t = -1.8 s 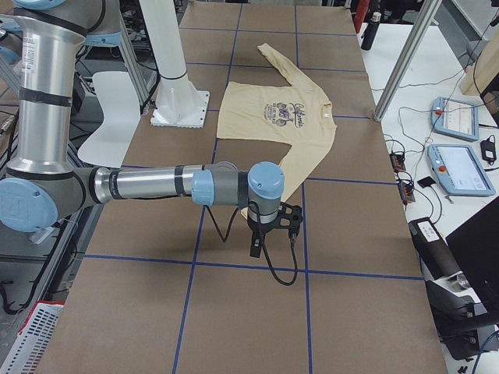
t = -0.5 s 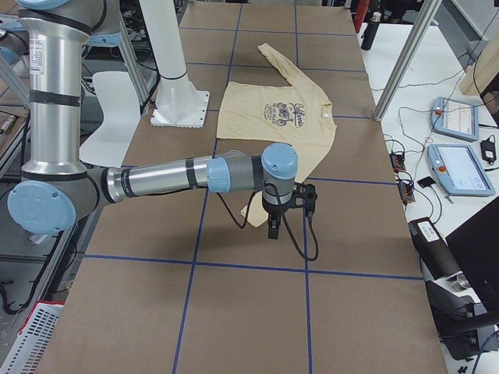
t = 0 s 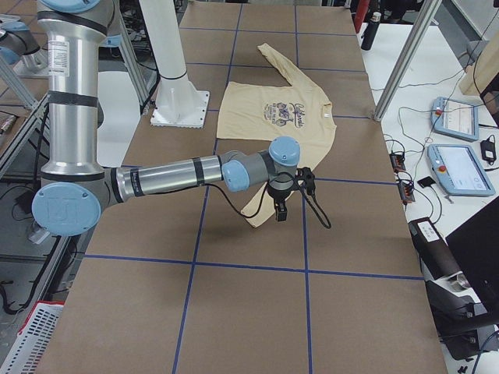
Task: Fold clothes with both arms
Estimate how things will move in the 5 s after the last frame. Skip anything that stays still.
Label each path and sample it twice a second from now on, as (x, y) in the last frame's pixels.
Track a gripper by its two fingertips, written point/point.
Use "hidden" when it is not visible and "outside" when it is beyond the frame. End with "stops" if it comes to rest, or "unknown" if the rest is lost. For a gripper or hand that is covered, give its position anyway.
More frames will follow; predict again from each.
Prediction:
robot's right gripper: (275, 195)/(279, 218) (264, 196)/(271, 216) (259, 201)/(266, 220) (263, 208)/(269, 227) (260, 209)/(265, 229) (256, 209)/(262, 228) (256, 214)/(260, 230) (255, 215)/(259, 228) (255, 215)/(258, 228) (256, 215)/(258, 222) (257, 215)/(258, 218)

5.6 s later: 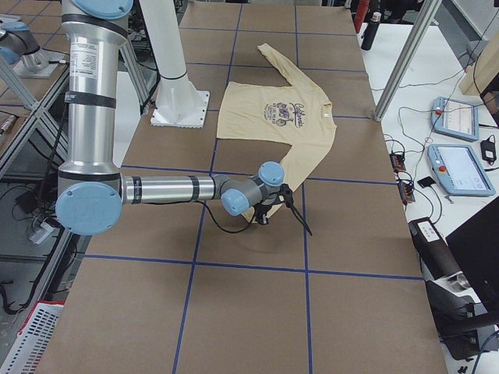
yellow long-sleeve shirt: (282, 125) (282, 125) (282, 125) (282, 125) (282, 124) (283, 120) (284, 117) (283, 113) stops
robot's right gripper: (256, 216)/(258, 220) (256, 214)/(259, 224) (256, 216)/(258, 224) (255, 220)/(257, 225) (259, 220)/(259, 221) (277, 179)/(277, 180) (298, 123)/(298, 123) (310, 85)/(310, 85) (320, 61)/(320, 61) (314, 70)/(314, 70) (314, 73)/(314, 73)

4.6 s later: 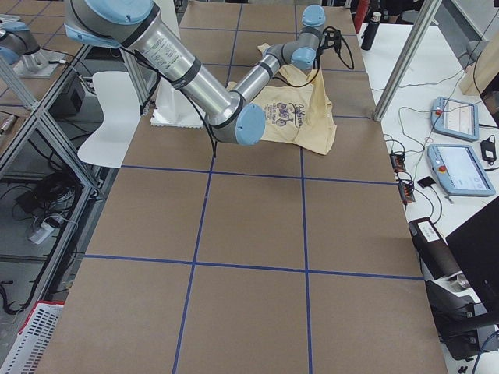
robot's left gripper: outside outside outside outside outside/(296, 1) (286, 12)/(287, 17) (275, 29)/(278, 35) (269, 39)/(272, 45) (267, 43)/(269, 49) (264, 44)/(265, 50) (263, 44)/(263, 49)
robot's right gripper: (313, 72)/(313, 72) (314, 73)/(314, 73) (315, 69)/(315, 74) (315, 62)/(316, 76) (313, 62)/(313, 76) (305, 80)/(303, 94) (296, 101)/(295, 114) (295, 107)/(295, 121) stops

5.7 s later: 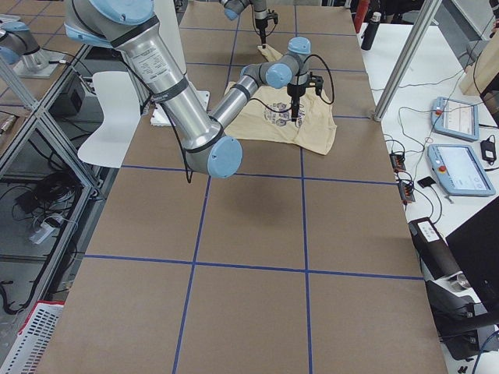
robot's left gripper: (263, 45)/(263, 49) (263, 45)/(263, 49) (263, 46)/(263, 49) (263, 47)/(263, 48) (264, 46)/(264, 46) (264, 42)/(264, 42) (279, 35)/(279, 36) (287, 30)/(287, 31) (292, 28)/(293, 28) (297, 37)/(298, 37) (306, 53)/(306, 53)
robot's right gripper: (295, 107)/(294, 121) (294, 108)/(293, 122) (293, 109)/(292, 122) (292, 110)/(291, 124) (292, 111)/(291, 124) (291, 117)/(290, 131) (282, 132)/(283, 146) (274, 146)/(275, 161) (271, 152)/(272, 167) stops

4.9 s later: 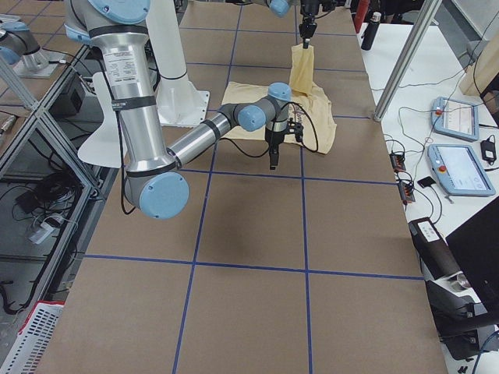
robot's left gripper: (304, 50)/(304, 50) (309, 69)/(310, 69) (305, 93)/(306, 93) (301, 113)/(301, 113) (299, 115)/(301, 116) (296, 113)/(301, 114) (286, 96)/(290, 98) (274, 74)/(279, 76) (267, 63)/(271, 65) stops
robot's right gripper: (271, 154)/(272, 169) (271, 155)/(272, 169) (271, 155)/(273, 170) (272, 155)/(273, 170) (272, 155)/(273, 170) (273, 152)/(274, 167) (273, 137)/(273, 153) (255, 123)/(252, 139) (237, 119)/(234, 134) (229, 124)/(226, 139) (227, 128)/(224, 141)

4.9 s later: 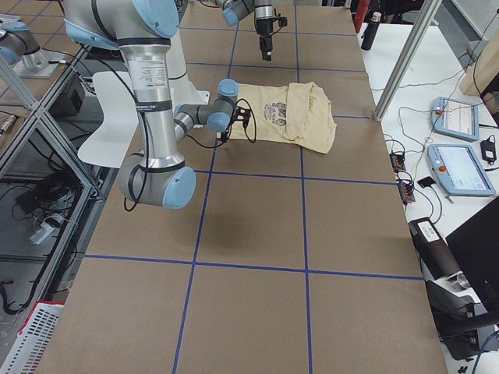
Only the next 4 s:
robot's left gripper: (265, 62)/(269, 63) (265, 62)/(269, 62) (265, 61)/(269, 62) (265, 61)/(269, 61) (265, 60)/(269, 61) (265, 60)/(269, 61) (263, 60)/(266, 62) (242, 67)/(246, 71) (231, 74)/(234, 78)
robot's right gripper: (228, 127)/(224, 141) (226, 129)/(223, 141) (222, 130)/(220, 140) (220, 131)/(218, 140) (220, 134)/(219, 137) (221, 134)/(220, 135) (222, 133)/(222, 133) (225, 131)/(225, 131) (225, 127)/(225, 127)

